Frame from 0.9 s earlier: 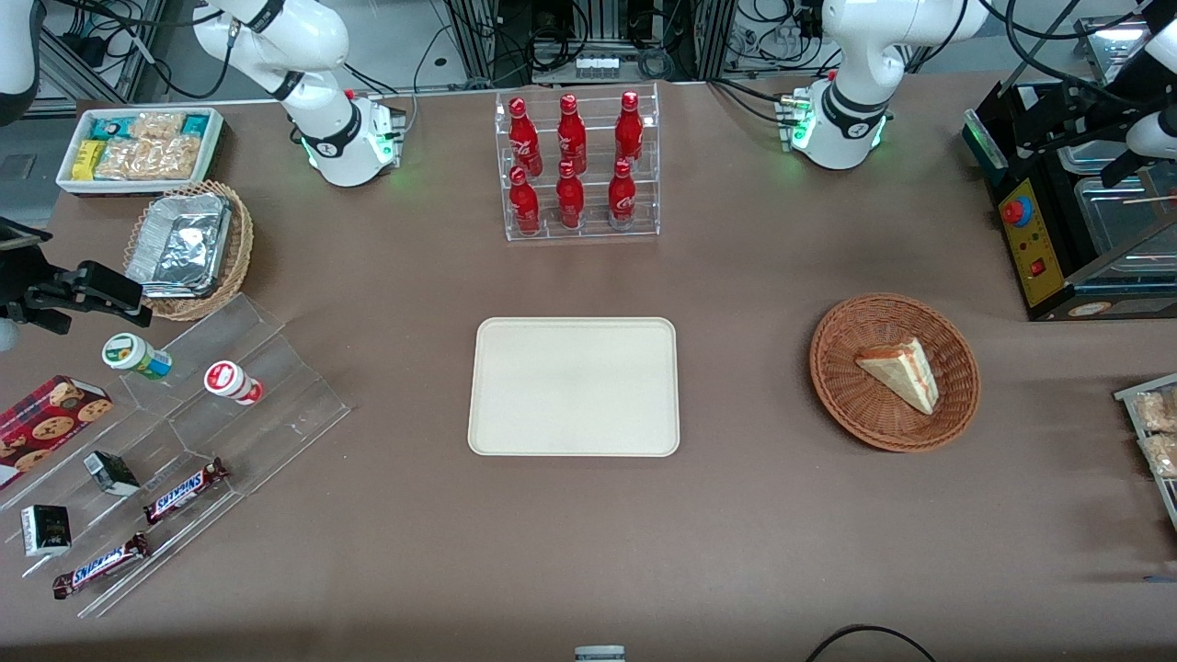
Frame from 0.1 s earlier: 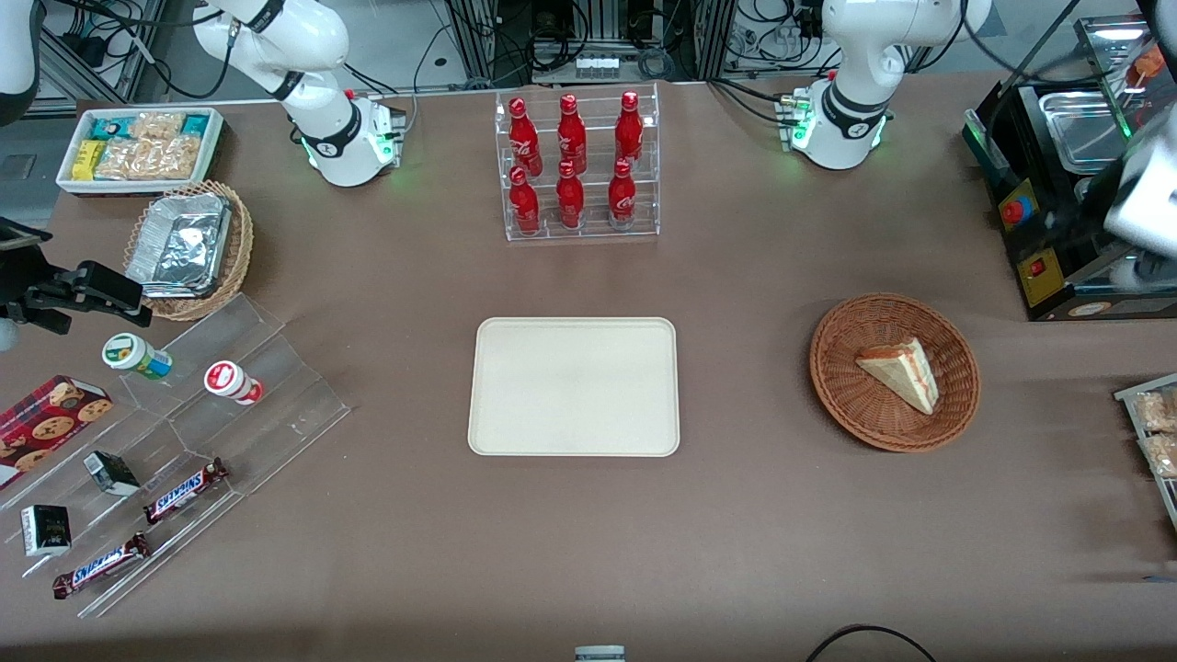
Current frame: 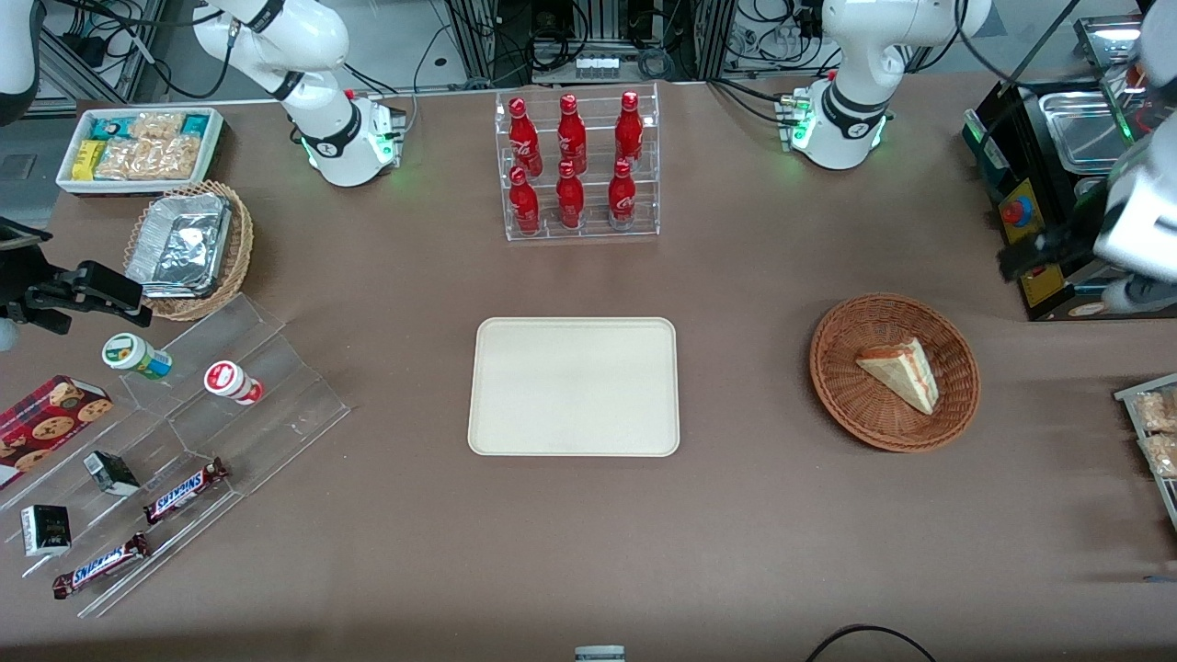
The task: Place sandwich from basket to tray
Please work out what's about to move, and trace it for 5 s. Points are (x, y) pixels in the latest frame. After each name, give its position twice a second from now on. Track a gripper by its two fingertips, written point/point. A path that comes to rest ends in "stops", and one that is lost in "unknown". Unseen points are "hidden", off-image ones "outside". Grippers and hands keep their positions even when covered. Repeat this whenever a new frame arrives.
triangular sandwich: (901, 371) (901, 371) (901, 371) (901, 373) (901, 375) (900, 365) (893, 322) (866, 285) (761, 295) (673, 337) (634, 372)
gripper: (1006, 275)/(1081, 254) (955, 344)/(996, 310) (927, 367)/(957, 331) (914, 385)/(940, 349) (892, 376)/(917, 342) (901, 367)/(910, 355) (926, 309)/(936, 300) (863, 257)/(879, 250) (752, 247)/(769, 245) (659, 300)/(675, 300) (622, 341)/(638, 342)

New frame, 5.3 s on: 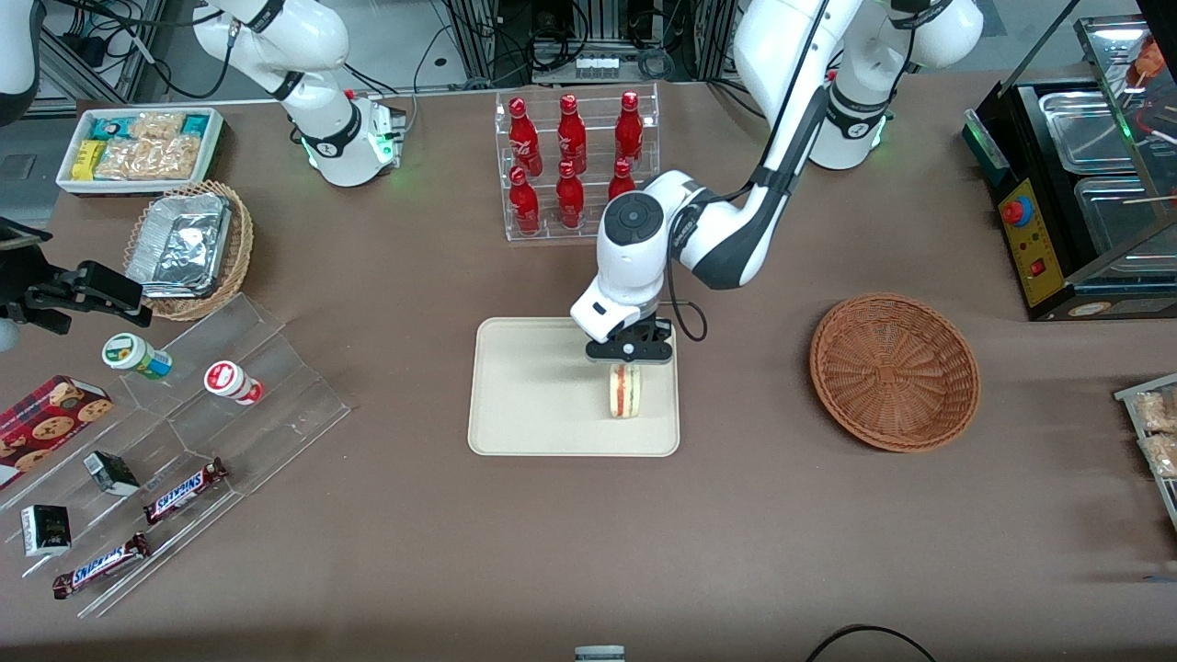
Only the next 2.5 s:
gripper: (620, 354)/(634, 354) (616, 365)/(631, 366) (605, 367)/(638, 368) (597, 344)/(652, 345) (674, 231)/(744, 228) (831, 175)/(911, 177)

